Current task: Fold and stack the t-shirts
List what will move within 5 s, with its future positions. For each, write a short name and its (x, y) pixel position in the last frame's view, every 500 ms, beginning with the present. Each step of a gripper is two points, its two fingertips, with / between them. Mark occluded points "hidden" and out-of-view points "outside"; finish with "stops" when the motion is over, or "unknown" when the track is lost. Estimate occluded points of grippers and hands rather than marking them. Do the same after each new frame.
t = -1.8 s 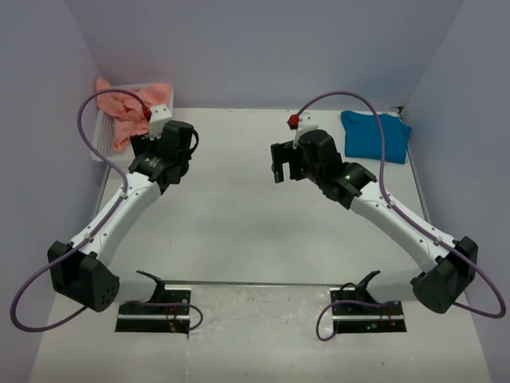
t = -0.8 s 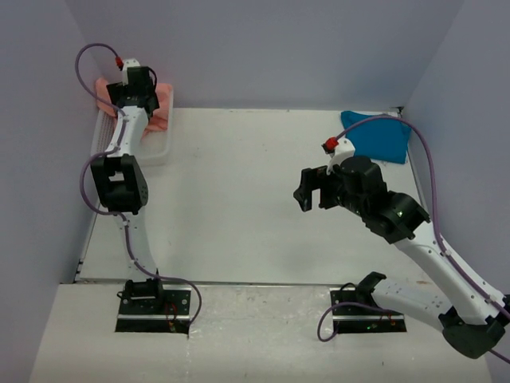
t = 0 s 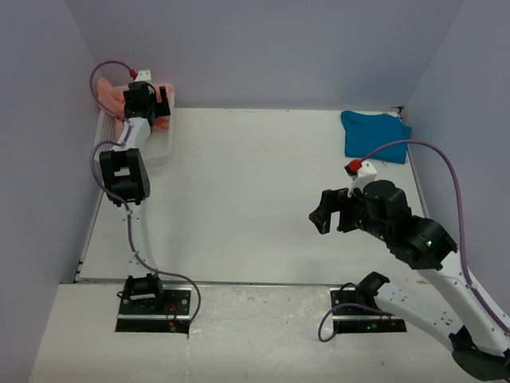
pink t-shirt: (132, 110) (132, 110) (133, 110) (136, 108) (144, 73) (208, 116) (225, 176) (226, 199) (226, 199) (226, 199) (228, 197)
robot's left gripper: (141, 111)/(164, 108) (142, 108)/(157, 106) (146, 113)/(152, 113) (144, 97)/(144, 97) outside outside (200, 103)/(200, 103) (217, 131)/(217, 131) stops
robot's right gripper: (310, 215)/(337, 207) (309, 216)/(336, 209) (309, 216)/(336, 210) (304, 220)/(331, 214) (306, 217)/(333, 214) (306, 217)/(334, 217) (300, 214)/(327, 212) (271, 238)/(295, 230) (271, 236)/(298, 231) (271, 232)/(292, 229) (279, 228)/(279, 228)

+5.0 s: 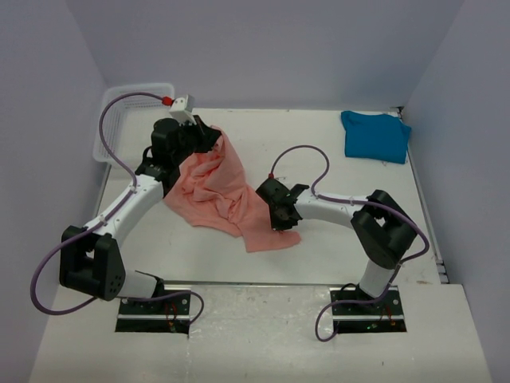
pink t-shirt: (226, 198) (250, 182) (267, 166) (271, 163) (271, 172) (264, 187) (257, 198) (249, 196) (253, 212) (257, 221) (258, 217)
robot's left gripper: (219, 132)/(219, 132) (211, 129)/(211, 129) (184, 123)/(184, 123) (163, 134)/(163, 134) (148, 146)/(148, 146) (182, 174)/(182, 174) (188, 173)/(188, 173) (179, 161)/(179, 161) (179, 164)/(179, 164) (196, 179)/(196, 179) (193, 176)/(193, 176)
robot's right gripper: (279, 228)/(280, 228) (290, 196)/(291, 196) (358, 154)/(358, 155) (409, 141)/(409, 142) (429, 142)/(429, 142) (403, 148)/(404, 148) (352, 158)/(352, 158) (346, 168)/(347, 168) (346, 180)/(346, 180) (331, 165)/(331, 165) (317, 157)/(318, 157)

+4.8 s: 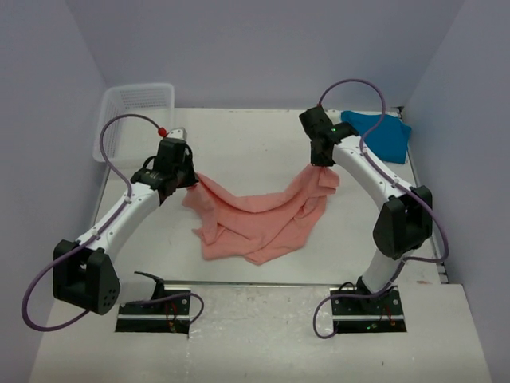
robot's left gripper: (194, 177)/(194, 177) (181, 176)/(200, 172) (170, 166)/(193, 162) (189, 169)/(209, 168) (199, 173)/(218, 175) (222, 188)/(223, 188) (232, 211)/(239, 213) (214, 246)/(228, 245) (208, 257)/(226, 255) (203, 254)/(220, 251) (213, 257)/(218, 256)
robot's right gripper: (326, 163)/(326, 163) (307, 155)/(317, 155) (307, 154)/(331, 156) (319, 141)/(338, 146) (319, 156)/(337, 160) (330, 166)/(330, 166) (299, 163)/(309, 164) (296, 186)/(307, 186) (301, 197)/(312, 196) (303, 198)/(314, 197) (304, 201)/(315, 200)

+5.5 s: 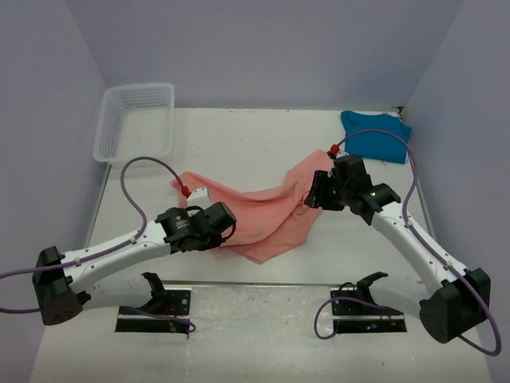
pink t-shirt: (257, 212) (249, 219) (240, 225) (240, 226) (241, 226) (241, 227) (241, 227) (241, 227) (237, 232) (230, 241) (229, 243)
robot's left gripper: (215, 239)/(215, 239) (190, 236)/(190, 236) (172, 219)/(172, 219) (170, 215)/(170, 215) (173, 213)/(173, 213) (192, 202)/(192, 202) (203, 208)/(203, 208) stops
robot's right gripper: (305, 201)/(318, 202) (307, 184)/(321, 186) (310, 164)/(323, 166) (309, 164)/(321, 166) (309, 169)/(321, 171) (310, 170)/(322, 172) (302, 166)/(315, 168) (294, 183)/(294, 183) (284, 201)/(284, 201) (266, 227)/(266, 227) (267, 233)/(278, 232)

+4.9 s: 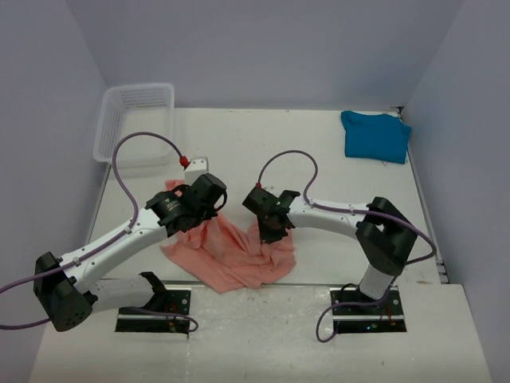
pink t-shirt: (228, 244) (233, 242) (233, 242) (233, 242) (237, 238) (256, 220) (290, 183) (300, 171) (296, 173) (295, 157) (301, 136)
robot's left gripper: (206, 207)/(206, 207) (206, 207)/(206, 207) (206, 207)/(206, 207) (204, 205)/(204, 205) (202, 205)/(202, 205) (204, 206)/(204, 206) (200, 147)/(200, 147) (154, 117)/(154, 117) (129, 99)/(129, 99) (141, 85)/(141, 85) (108, 100)/(108, 100)
robot's right gripper: (268, 241)/(268, 241) (280, 210)/(296, 210) (285, 203)/(299, 203) (286, 204)/(297, 204) (289, 203)/(290, 204) (308, 185)/(308, 185) (374, 106)/(374, 106) (432, 85)/(433, 85) (508, 49)/(508, 49) (442, 48)/(442, 48) outside

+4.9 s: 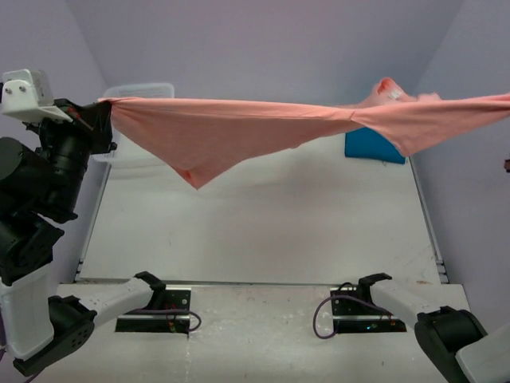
pink t-shirt: (299, 126) (312, 189) (288, 183) (277, 183) stops
robot's left gripper: (108, 100)/(108, 100) (162, 95)/(162, 95) (177, 161)/(177, 161) (169, 136)/(194, 134) (202, 185)/(215, 184) (204, 235)/(221, 234) (205, 245)/(218, 244) (214, 243)/(214, 243) (203, 226)/(203, 226) (189, 217)/(189, 217) (192, 204)/(214, 202)
robot's right gripper: outside (477, 44)/(477, 44) (345, 95)/(345, 95) (327, 95)/(346, 92) (326, 94)/(354, 90) (329, 102)/(359, 98) (325, 107)/(355, 103) (325, 107)/(354, 104) (320, 109)/(350, 105) (319, 110)/(348, 106) (312, 114)/(340, 109)

